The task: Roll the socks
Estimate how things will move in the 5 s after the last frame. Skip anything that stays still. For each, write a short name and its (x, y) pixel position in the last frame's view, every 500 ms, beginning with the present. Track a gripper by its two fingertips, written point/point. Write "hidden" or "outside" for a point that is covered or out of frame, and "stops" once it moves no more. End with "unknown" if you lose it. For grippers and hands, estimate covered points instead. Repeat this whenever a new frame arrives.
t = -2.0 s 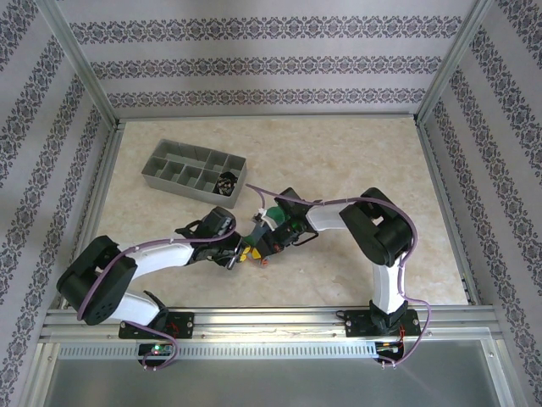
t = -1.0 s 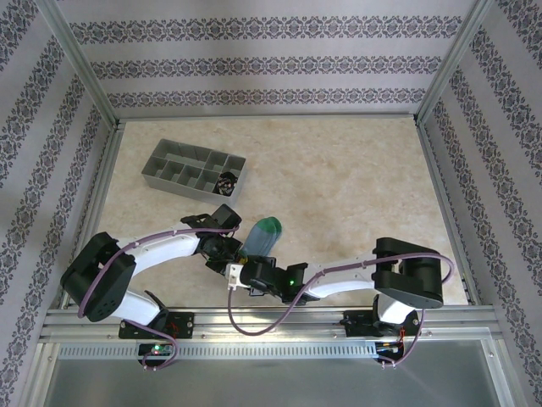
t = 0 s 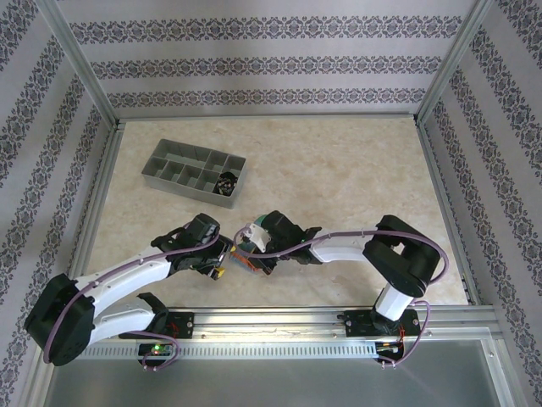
blue and green socks: (255, 243) (255, 242) (257, 242) (242, 253) (243, 253) (243, 253) (244, 253) (242, 254) (242, 253) (246, 252) (247, 254)
robot's left gripper: (224, 267)/(233, 250) (234, 262)/(242, 249) (243, 257)/(245, 254) (224, 271)/(225, 270) (226, 273)/(226, 272) (225, 272)/(226, 271) (216, 273)/(227, 255) (219, 270)/(228, 256) (223, 268)/(232, 254) (228, 267)/(236, 254) (233, 265)/(234, 263)
robot's right gripper: (251, 260)/(251, 260) (253, 259)/(253, 259) (253, 258)/(253, 258) (238, 266)/(239, 263) (239, 288)/(242, 271) (236, 275)/(236, 273) (239, 274)/(239, 274) (243, 273)/(243, 273) (243, 271)/(243, 271) (247, 269)/(247, 269) (247, 266)/(247, 266)

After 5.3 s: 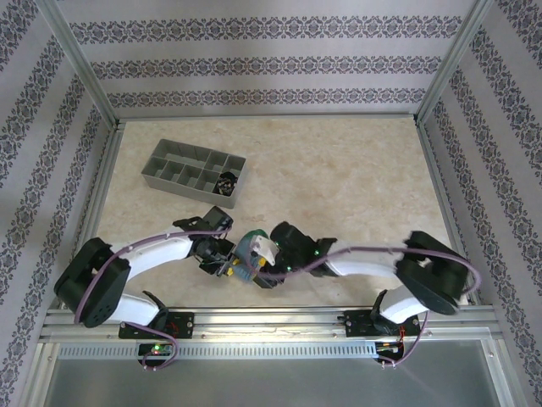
robot's left gripper: (232, 270)/(234, 268) (233, 271)/(235, 268) (229, 272)/(235, 263) (216, 262)/(227, 243) (225, 265)/(235, 249) (233, 265)/(240, 252) (237, 263)/(238, 262) (236, 265)/(237, 263) (232, 264)/(235, 260) (218, 263)/(228, 242) (230, 257)/(240, 241)
robot's right gripper: (254, 278)/(259, 265) (242, 280)/(245, 262) (243, 269)/(243, 269) (245, 267)/(245, 267) (247, 263)/(247, 263) (248, 261)/(248, 261) (254, 265)/(260, 257) (248, 278)/(252, 261) (246, 266)/(246, 266) (250, 263)/(250, 263) (252, 260)/(252, 260)

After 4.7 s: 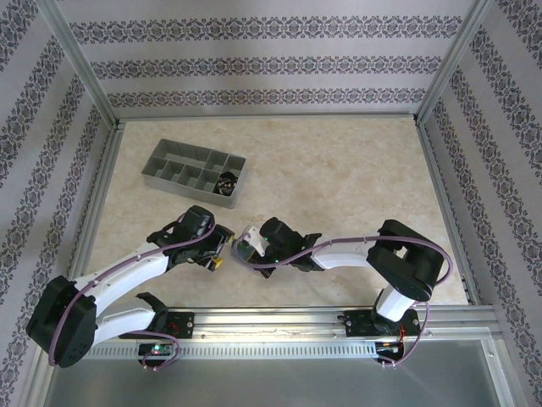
blue and green socks: (246, 253) (248, 252) (254, 250) (242, 260) (239, 260) (239, 258) (240, 256) (240, 255) (242, 260) (242, 265) (239, 265)
robot's left gripper: (221, 258)/(231, 239) (234, 258)/(244, 243) (245, 251)/(245, 250) (225, 269)/(227, 266) (227, 269)/(229, 266) (226, 268)/(229, 263) (213, 265)/(223, 244) (225, 258)/(234, 241) (237, 259)/(244, 248) (233, 267)/(235, 265) (234, 268)/(236, 265)
robot's right gripper: (251, 261)/(251, 261) (252, 259)/(252, 259) (253, 257)/(253, 257) (249, 270)/(254, 256) (242, 279)/(244, 260) (240, 268)/(240, 268) (244, 264)/(244, 264) (248, 261)/(248, 261) (250, 258)/(250, 258) (252, 279)/(258, 262) (241, 279)/(245, 261)

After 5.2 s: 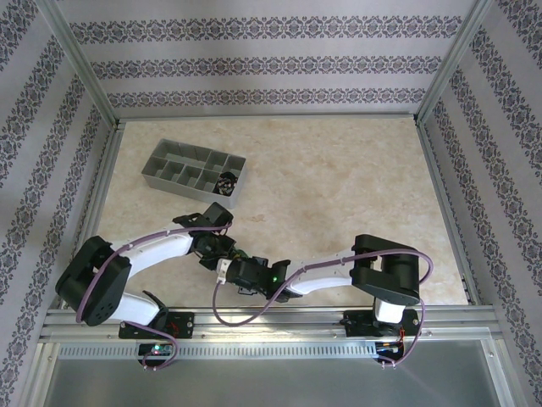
blue and green socks: (237, 265) (233, 259) (235, 256) (236, 248) (234, 231) (232, 215) (221, 193) (207, 176) (208, 179) stops
robot's left gripper: (232, 267)/(235, 263) (218, 271)/(228, 249) (226, 258)/(233, 239) (231, 259)/(239, 240) (234, 259)/(241, 243) (248, 242)/(248, 240) (203, 175)/(205, 171) (197, 165)/(201, 163) (201, 168)/(205, 167) (205, 178)/(210, 178) (183, 165)/(212, 155)
robot's right gripper: (242, 270)/(243, 266) (241, 266)/(241, 265) (245, 262)/(245, 261) (249, 257)/(250, 257) (249, 254)/(250, 254) (257, 249)/(259, 251) (278, 201)/(292, 193) (286, 187)/(302, 176) (293, 186)/(310, 172) (294, 187)/(312, 174) (289, 191)/(316, 173)

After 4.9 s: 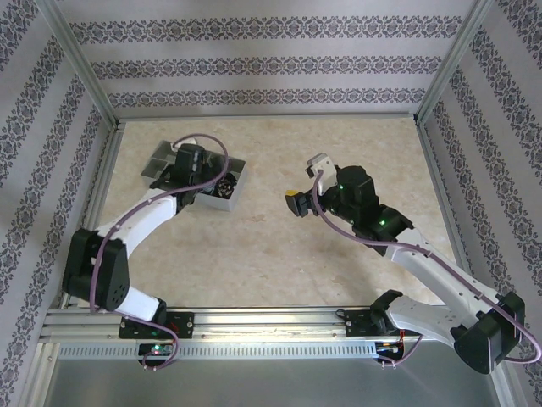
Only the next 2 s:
robot's left gripper: (188, 172)/(216, 165) (145, 191)/(174, 173) (129, 228)/(161, 219) (139, 207)/(167, 198) (151, 198)/(179, 194)
robot's right gripper: (289, 192)/(315, 174) (326, 186)/(360, 180) (343, 211)/(372, 203) (339, 187)/(368, 182) (347, 187)/(376, 186)

